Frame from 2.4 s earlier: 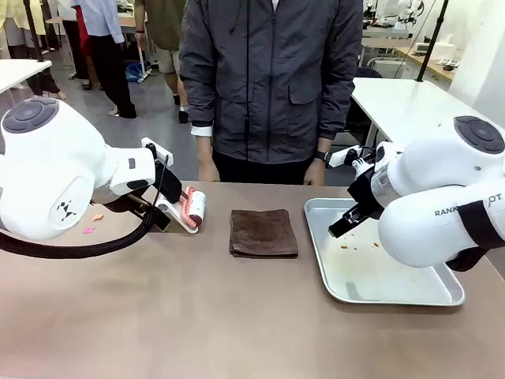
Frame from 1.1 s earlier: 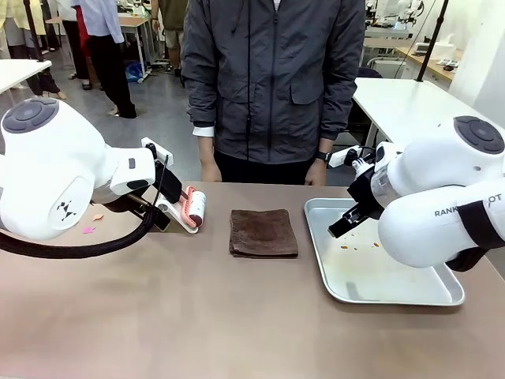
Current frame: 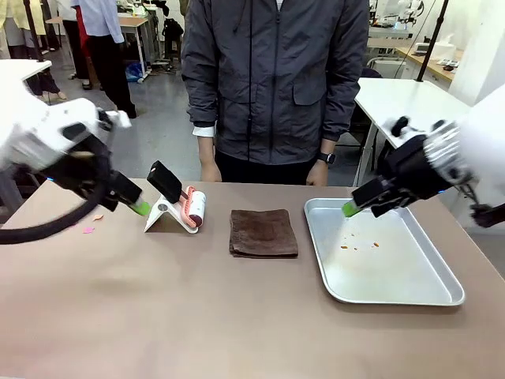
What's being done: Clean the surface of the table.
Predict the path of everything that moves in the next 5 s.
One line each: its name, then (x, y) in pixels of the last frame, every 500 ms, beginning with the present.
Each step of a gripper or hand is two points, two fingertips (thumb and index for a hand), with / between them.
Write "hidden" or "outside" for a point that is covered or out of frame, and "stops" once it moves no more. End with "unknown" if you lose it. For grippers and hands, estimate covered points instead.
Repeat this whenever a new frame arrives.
robot's left gripper: (143, 211)/(116, 209) (52, 179)/(50, 201) (9, 171)/(22, 203) (8, 173)/(16, 206) (9, 173)/(17, 206) (68, 146)/(66, 176) (123, 160)/(102, 178) (155, 170)/(130, 184) (157, 175)/(132, 189) (162, 169)/(136, 186) (168, 167)/(141, 184)
robot's right gripper: (374, 214)/(347, 210) (407, 219)/(396, 190) (446, 231)/(447, 195) (474, 247)/(478, 210) (470, 247)/(473, 211) (439, 217)/(427, 187) (352, 183)/(324, 166) (318, 213)/(286, 200) (318, 217)/(286, 205) (315, 211)/(283, 202) (299, 210)/(268, 206)

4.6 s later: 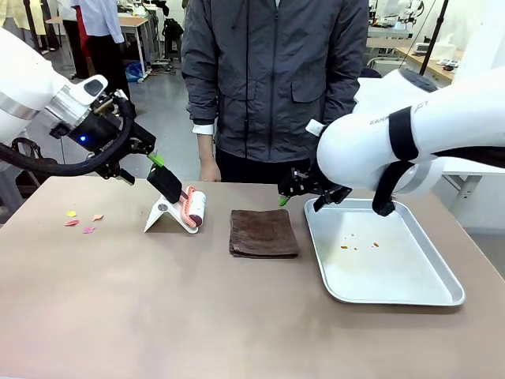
lint roller with black handle: (180, 195) (180, 195) (180, 195) (180, 195) (180, 195) (180, 195) (181, 194) (184, 186) (188, 175) (143, 169) (82, 176)
brown cloth: (263, 234) (263, 234) (263, 234) (263, 234) (263, 234) (263, 234) (263, 234) (265, 230) (267, 225) (273, 203) (345, 225)
robot's left gripper: (164, 166)/(137, 183) (169, 169)/(142, 186) (174, 172)/(147, 188) (177, 173)/(149, 189) (177, 174)/(151, 189) (174, 179)/(158, 188) (170, 182)/(164, 185) (170, 179)/(164, 182) (174, 167)/(169, 171) (129, 152)/(127, 158) (43, 173)/(47, 180)
robot's right gripper: (313, 209)/(280, 202) (296, 212)/(265, 207) (289, 223)/(257, 216) (294, 228)/(262, 223) (298, 231)/(266, 228) (283, 231)/(277, 231) (281, 230)/(274, 229) (278, 229)/(276, 229) (276, 212)/(274, 211) (263, 180)/(261, 179) (362, 203)/(362, 201)

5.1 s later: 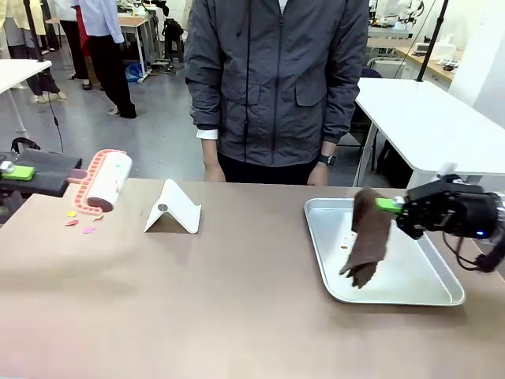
lint roller with black handle: (69, 178) (44, 201) (46, 201) (46, 202) (46, 202) (46, 202) (46, 202) (46, 202) (33, 201) (17, 201) (25, 214)
brown cloth: (368, 236) (413, 241) stops
hand on the left: (224, 189)/(218, 198) (225, 189)/(219, 199) (225, 189)/(219, 199) (224, 189)/(217, 198) (199, 170)/(183, 177) (169, 147)/(140, 151) (158, 146)/(125, 150) (153, 151)/(118, 156) (154, 153)/(119, 159) (156, 155)/(122, 160) (155, 156)/(122, 163)
robot's left gripper: (29, 177)/(34, 183) (1, 202)/(5, 210) (4, 202)/(9, 209) (4, 203)/(8, 211) (4, 203)/(8, 211) (4, 203)/(8, 211) (4, 203)/(8, 211) (4, 203)/(8, 211) outside outside outside
robot's right gripper: (380, 208)/(381, 206) (426, 220)/(427, 218) stops

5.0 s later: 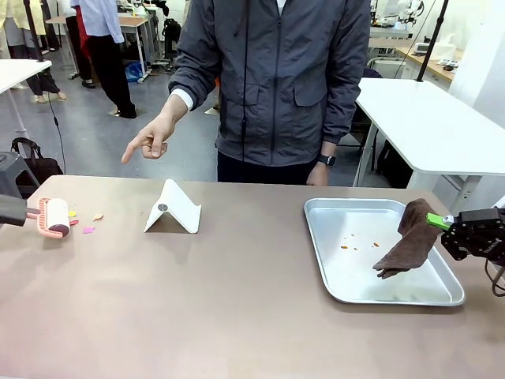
lint roller with black handle: (25, 214) (24, 216) (23, 219) (44, 214) (65, 208) (68, 208) (43, 214) (19, 220) (9, 219) stops
yellow paper scrap: (71, 213) (71, 213) (71, 213) (84, 206) (97, 198) (99, 193) (84, 192) (70, 191) (62, 188) stops
red paper scrap: (72, 223) (72, 223) (72, 223) (85, 215) (99, 207) (99, 205) (80, 209) (62, 214) (53, 212) stops
pink paper scrap: (88, 230) (88, 230) (88, 230) hidden hidden hidden hidden (22, 238) stops
orange paper scrap: (98, 217) (98, 217) (98, 217) hidden hidden hidden hidden (53, 232) stops
hand on the left: (155, 156)/(122, 163) (152, 156)/(120, 163) (148, 158)/(117, 165) (165, 169)/(143, 177) (181, 180)/(168, 188) (192, 186)/(185, 195) (194, 186)/(187, 196) (196, 186)/(189, 196) (211, 187)/(204, 197) (220, 187)/(212, 197) (220, 187)/(213, 197)
hand on the right: (308, 188)/(314, 198) (305, 188)/(311, 198) (298, 187)/(305, 197) (297, 187)/(304, 197) (296, 187)/(303, 197) (296, 187)/(303, 198) (296, 188)/(303, 198) (296, 188)/(302, 199) (306, 188)/(312, 199) stops
robot's left gripper: outside outside outside (8, 211)/(4, 218) (38, 205)/(34, 211) (67, 197)/(63, 203) (50, 175)/(48, 181) outside outside stops

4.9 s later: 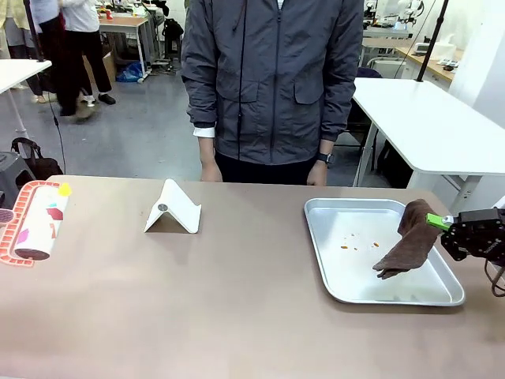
brown cloth: (411, 240) (406, 233) (409, 215) (400, 239) (395, 242) (380, 241) (354, 242) (343, 244) (354, 239) (372, 227) (390, 215)
robot's right gripper: (424, 221)/(425, 219) (416, 213)/(417, 211) (413, 200)/(412, 198) (395, 223)/(394, 222) (376, 234)/(374, 233) (359, 232)/(358, 231) (326, 231)/(325, 230) (324, 236)/(322, 235) (341, 236)/(340, 235) (370, 238)/(369, 237) (380, 199)/(380, 198)

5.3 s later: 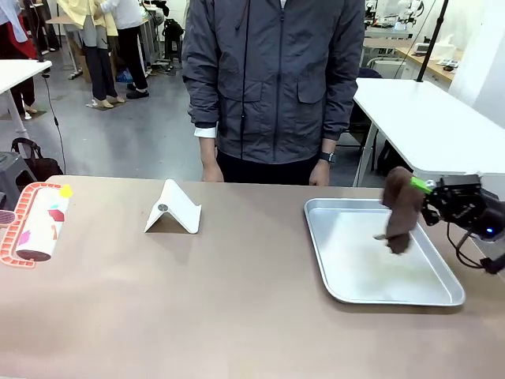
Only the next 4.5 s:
lint roller with black handle: (11, 221) (11, 221) (11, 221) (11, 221) (11, 221) (43, 209) (120, 182) (169, 170) (175, 181) (178, 187)
brown cloth: (401, 208) (405, 221) (405, 225) (406, 226) (405, 226) (377, 221) (309, 210) (267, 208) (267, 222) (267, 230)
yellow paper scrap: (65, 190) (65, 190) (65, 190) (65, 190) (66, 190) (96, 184) (170, 169) (214, 160) hidden hidden
red paper scrap: (56, 215) (56, 215) (56, 215) (56, 215) (56, 214) (87, 206) (164, 187) (210, 175) hidden hidden
pink paper scrap: (24, 238) (24, 238) (24, 238) (24, 238) (24, 237) (59, 226) (144, 202) (197, 191) (200, 200) (201, 205)
robot's left gripper: outside outside outside outside outside outside (87, 146)/(86, 152) (157, 167)/(151, 172) (163, 181)/(157, 185) (163, 179)/(157, 183)
robot's right gripper: (407, 184)/(409, 182) (418, 204)/(420, 201) (417, 203)/(419, 201) (417, 203)/(419, 201) (417, 203)/(419, 200) (401, 198)/(403, 196) (308, 169)/(309, 167) (263, 196)/(263, 194) (268, 207)/(267, 205) (267, 208)/(266, 206)

